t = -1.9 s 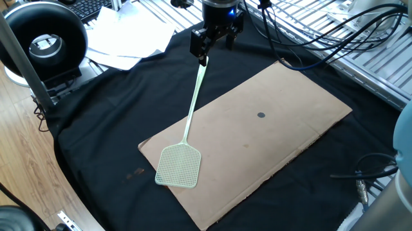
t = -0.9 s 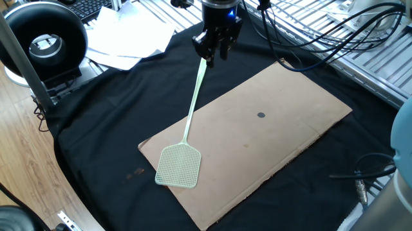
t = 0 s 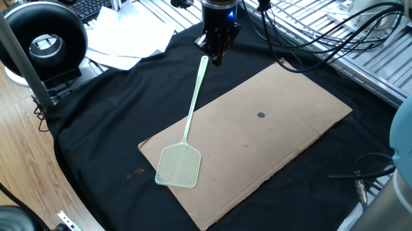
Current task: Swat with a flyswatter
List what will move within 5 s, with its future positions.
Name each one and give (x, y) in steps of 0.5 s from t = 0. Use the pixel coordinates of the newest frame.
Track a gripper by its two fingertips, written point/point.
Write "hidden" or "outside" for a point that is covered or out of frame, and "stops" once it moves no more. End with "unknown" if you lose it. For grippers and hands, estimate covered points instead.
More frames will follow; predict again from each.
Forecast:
gripper: (217, 65)/(218, 65) (217, 65)/(218, 65) (217, 65)/(218, 64) (211, 63)/(211, 63) (204, 63)/(205, 63) (202, 64)/(203, 64) (203, 62)/(203, 61) (208, 59)/(209, 59) (207, 59)/(208, 59) (210, 56)/(211, 55) (208, 54)/(210, 53)

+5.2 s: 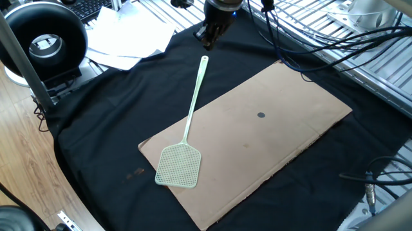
gripper: (206, 50)/(209, 48) (202, 48)/(208, 44) (209, 54)/(215, 50) (219, 59)/(223, 56) (226, 61)/(229, 58) (229, 62)/(232, 59) (229, 64)/(232, 61) stops

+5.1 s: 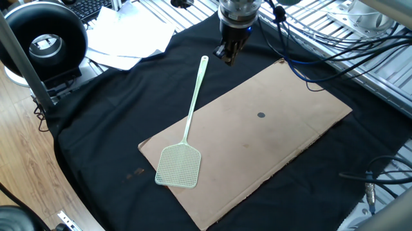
gripper: (228, 66)/(231, 63) (226, 68)/(229, 66) (225, 69)/(228, 66) (222, 68)/(226, 65) (220, 67)/(224, 65) (220, 68)/(223, 65) (212, 71)/(218, 66) (207, 78)/(217, 71) (206, 75)/(217, 69) (210, 78)/(221, 73) (214, 78)/(225, 73)

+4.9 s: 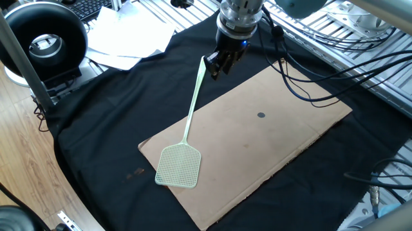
gripper: (214, 78)/(225, 73) (215, 79)/(226, 74) (213, 80)/(224, 75) (215, 79)/(226, 73) (215, 77)/(225, 72) (216, 76)/(227, 69) (223, 80)/(235, 72) (213, 86)/(228, 78) (204, 92)/(218, 84) (204, 92)/(217, 85) (200, 92)/(213, 84)

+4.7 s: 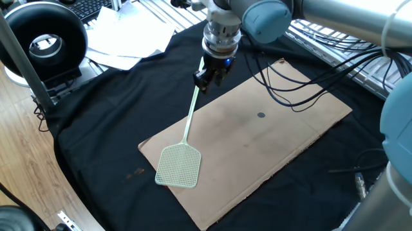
light green flyswatter: (185, 128) (185, 128) (185, 128) (185, 128) (184, 128) (183, 128) (183, 128) (183, 128) (201, 127) (226, 120) (235, 114)
gripper: (204, 92)/(216, 85) (198, 91)/(212, 83) (192, 87)/(206, 80) (195, 89)/(209, 82) (195, 90)/(209, 83) (191, 88)/(205, 82) (189, 89)/(202, 82) (190, 89)/(203, 82) (192, 89)/(203, 84) (196, 87)/(201, 84) (197, 83)/(198, 82)

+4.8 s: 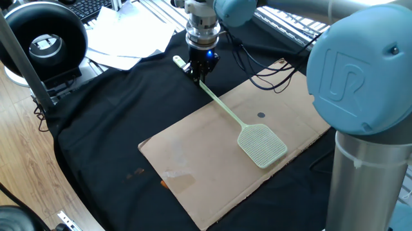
light green flyswatter: (234, 116) (237, 110) (241, 104) (243, 99) (243, 94) (239, 98) (235, 101) (221, 104) (214, 101) (209, 98) (214, 99)
gripper: (198, 84)/(199, 83) (195, 80)/(196, 80) (195, 76)/(196, 76) (194, 82)/(194, 82) (196, 81)/(196, 81) (196, 87)/(196, 87) (196, 90)/(196, 90) (181, 90)/(181, 90) (168, 85)/(168, 85) (170, 85)/(170, 85) (174, 87)/(175, 87)

